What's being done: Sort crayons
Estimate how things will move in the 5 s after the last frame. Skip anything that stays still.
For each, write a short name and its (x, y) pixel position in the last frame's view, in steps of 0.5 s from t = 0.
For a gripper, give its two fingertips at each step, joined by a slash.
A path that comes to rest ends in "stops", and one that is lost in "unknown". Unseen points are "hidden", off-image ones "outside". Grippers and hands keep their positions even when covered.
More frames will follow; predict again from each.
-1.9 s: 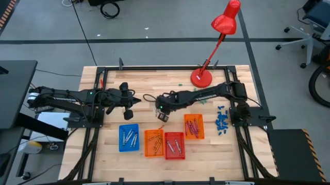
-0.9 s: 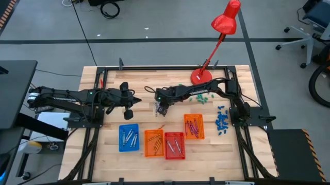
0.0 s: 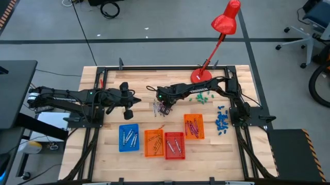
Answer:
purple crayon: (166, 107) (166, 107) hidden hidden hidden (193, 129) (194, 128) stops
robot's right gripper: (166, 106)/(167, 105) (166, 106)/(167, 105) (168, 106)/(168, 105) (175, 109)/(175, 108) (193, 117)/(194, 117) (195, 128)/(195, 126) (190, 124)/(192, 121) (172, 113)/(174, 109) (165, 109)/(167, 105) (164, 110)/(165, 106) (165, 111)/(165, 110)

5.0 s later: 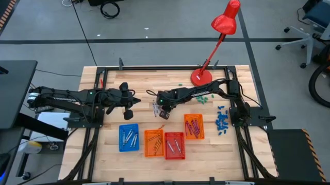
magenta crayon: hidden (168, 108) hidden (192, 128) stops
robot's right gripper: (165, 111)/(165, 110) (168, 110)/(168, 109) (179, 109)/(179, 108) (195, 121)/(196, 120) (194, 130)/(195, 128) (185, 122)/(187, 119) (169, 119)/(170, 116) (160, 112)/(161, 109) (162, 112)/(163, 110) (164, 111)/(164, 111) (166, 112)/(167, 111)

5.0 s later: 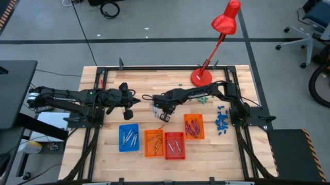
robot's left gripper: (140, 101)/(140, 101) (140, 101)/(140, 101) (140, 101)/(140, 101) (140, 101)/(140, 101) (140, 101)/(140, 101) (144, 104)/(144, 105) (152, 101)/(152, 102) (153, 109)/(154, 110) (154, 109)/(157, 110) (152, 109)/(156, 112) (147, 112)/(151, 114)
robot's right gripper: (166, 112)/(167, 111) (178, 107)/(179, 106) (195, 121)/(195, 120) (195, 126)/(196, 125) (178, 119)/(179, 115) (178, 106)/(180, 103) (175, 101)/(177, 98) (171, 106)/(172, 102) (172, 108)/(173, 105) stops

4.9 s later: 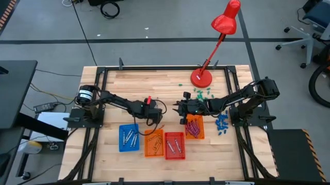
purple crayon: (194, 126) (194, 126) (194, 126) (194, 126) (194, 126) (194, 126) (194, 126) (194, 126) (194, 127) (198, 133) (202, 137)
magenta crayon: (191, 130) (191, 130) (191, 130) (191, 130) (191, 130) (191, 130) (191, 130) (191, 130) (191, 131) (196, 136) (199, 140)
light blue crayon: hidden hidden hidden hidden (132, 134) (132, 136) (131, 141) stops
orange basket with purple crayons: (194, 126) (194, 126) (194, 126) (194, 126) (194, 126) (194, 126) (194, 126) (194, 126) (195, 127) (199, 133) (202, 137)
robot's left gripper: (148, 111)/(152, 114) (147, 115)/(148, 116) (144, 115)/(145, 115) (142, 118)/(143, 118) (124, 144)/(125, 144) (124, 139)/(128, 140) (137, 112)/(140, 115) (146, 94)/(148, 98) (149, 100)/(150, 104) stops
robot's right gripper: (172, 109)/(173, 105) (172, 109)/(173, 105) (173, 109)/(173, 106) (173, 110)/(174, 106) (173, 110)/(174, 106) (173, 111)/(173, 107) (174, 110)/(174, 106) (178, 105)/(178, 102) (181, 111)/(182, 108) (187, 121)/(188, 118) (187, 121)/(187, 117)

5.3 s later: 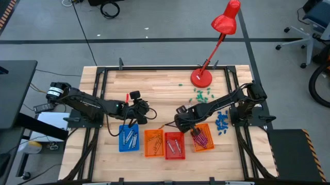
pale lilac crayon: hidden hidden hidden hidden hidden hidden (156, 111) (155, 110) (155, 109) (152, 107) (135, 131)
robot's left gripper: (148, 101)/(149, 105) (148, 101)/(149, 105) (147, 101)/(148, 105) (146, 101)/(147, 105) (146, 101)/(147, 105) (151, 109)/(151, 113) (154, 108)/(154, 114) (156, 107)/(157, 113) (156, 107)/(156, 109) (152, 106)/(153, 107) (136, 121)/(137, 122)
robot's right gripper: (184, 125)/(182, 122) (183, 129)/(181, 126) (184, 129)/(182, 126) (185, 129)/(184, 128) (183, 124)/(183, 123) (171, 114)/(171, 113) (163, 111)/(163, 110) (160, 108)/(160, 107) (158, 109)/(158, 108) (161, 109)/(161, 105) (173, 106)/(173, 102)

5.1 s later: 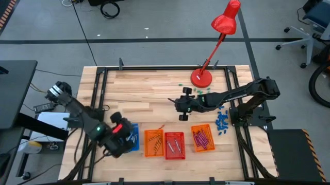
robot's left gripper: (134, 125)/(135, 127) (125, 134)/(126, 135) (128, 132)/(129, 134) (130, 127)/(134, 132) (141, 114)/(142, 119) (142, 104)/(144, 108) (146, 97)/(147, 102) (150, 108)/(150, 113) (151, 110)/(151, 115) stops
robot's right gripper: (175, 104)/(175, 101) (174, 105)/(175, 102) (174, 108)/(174, 104) (183, 103)/(184, 100) (192, 105)/(194, 103) (189, 107)/(191, 105) (189, 110)/(191, 108) (189, 109)/(189, 109) (185, 109)/(185, 109) (181, 115)/(181, 114) (180, 125)/(180, 121)

